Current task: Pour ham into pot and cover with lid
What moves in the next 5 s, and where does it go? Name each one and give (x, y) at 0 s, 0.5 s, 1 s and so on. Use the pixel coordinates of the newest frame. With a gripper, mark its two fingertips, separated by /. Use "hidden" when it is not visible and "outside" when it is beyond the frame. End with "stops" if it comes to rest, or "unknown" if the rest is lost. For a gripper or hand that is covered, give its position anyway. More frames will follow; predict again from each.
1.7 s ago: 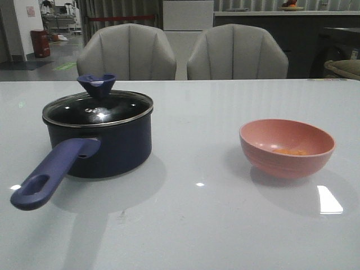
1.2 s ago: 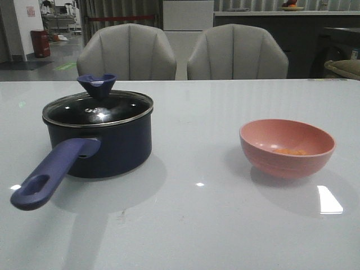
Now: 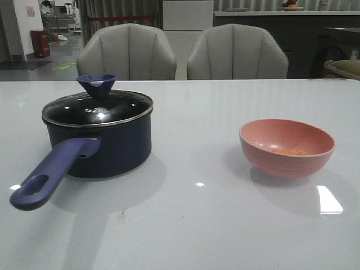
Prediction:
glass lid with blue knob: (98, 105) (98, 105) (98, 105) (98, 105) (98, 105) (98, 105) (98, 105) (98, 105) (89, 84) (48, 60) (6, 99)
left gripper: outside outside outside outside (21, 43)/(77, 38) (61, 64)/(119, 65) (69, 82)/(122, 82) (76, 95)/(124, 96) (68, 74)/(116, 74) (55, 44)/(104, 44) outside

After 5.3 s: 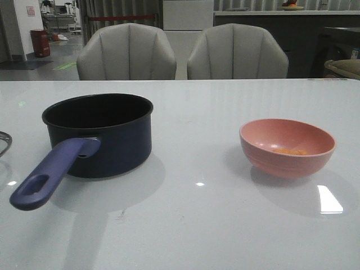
glass lid with blue knob: (3, 143) (5, 153) (6, 160) stops
pink bowl: (287, 148) (287, 148) (287, 148) (287, 148) (287, 148) (287, 148) (287, 148) (287, 148) (287, 148) (287, 147) (274, 120)
orange ham slices: (290, 153) (290, 153) (290, 153) (290, 153) (290, 153) (290, 153) (290, 153) (290, 153) (290, 153) (290, 152) (278, 126)
right gripper: outside outside outside outside outside outside outside outside outside (310, 149)/(332, 148) (298, 121)/(318, 120)

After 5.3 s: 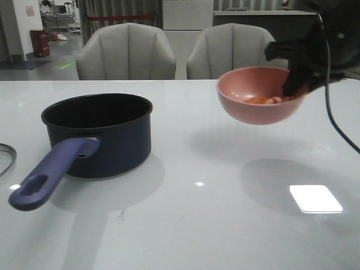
pink bowl: (262, 94) (145, 74) (90, 45) (92, 56) (90, 55) (86, 48) (98, 40) (164, 42) (268, 73) (285, 130) (285, 141)
orange ham slices: (265, 102) (150, 80) (99, 55) (103, 79) (95, 99) hidden hidden hidden hidden hidden hidden
right gripper: (287, 94)/(305, 93) (175, 71)/(191, 68) (122, 44)/(137, 43) (107, 62)/(121, 64) (100, 77)/(115, 80) (95, 74)/(111, 76) (118, 47)/(136, 45) (193, 35)/(213, 30) (290, 69)/(312, 63) (307, 113)/(331, 108) (306, 64)/(337, 61)

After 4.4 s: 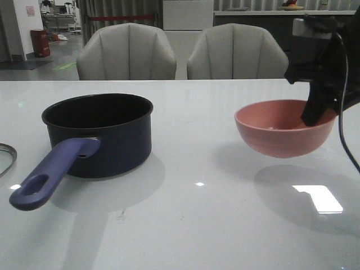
pink bowl: (285, 128) (285, 139) (284, 150) stops
right gripper: (307, 124)/(330, 118) (306, 75)/(335, 72) (305, 26)/(341, 25) outside outside outside outside outside outside outside outside

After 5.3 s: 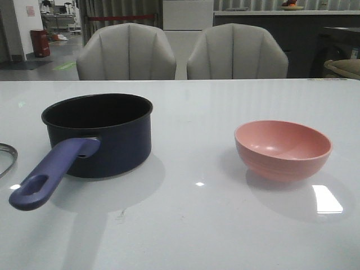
glass lid with blue knob: (6, 160) (7, 157) (8, 100) (73, 73) (79, 80) (84, 87) (90, 94) (90, 100) (93, 104) stops
left gripper: outside outside outside (46, 59)/(92, 59) (53, 66)/(98, 66) (61, 73)/(105, 74) (68, 80)/(111, 81) (71, 86)/(113, 86) (75, 88)/(119, 90) outside outside

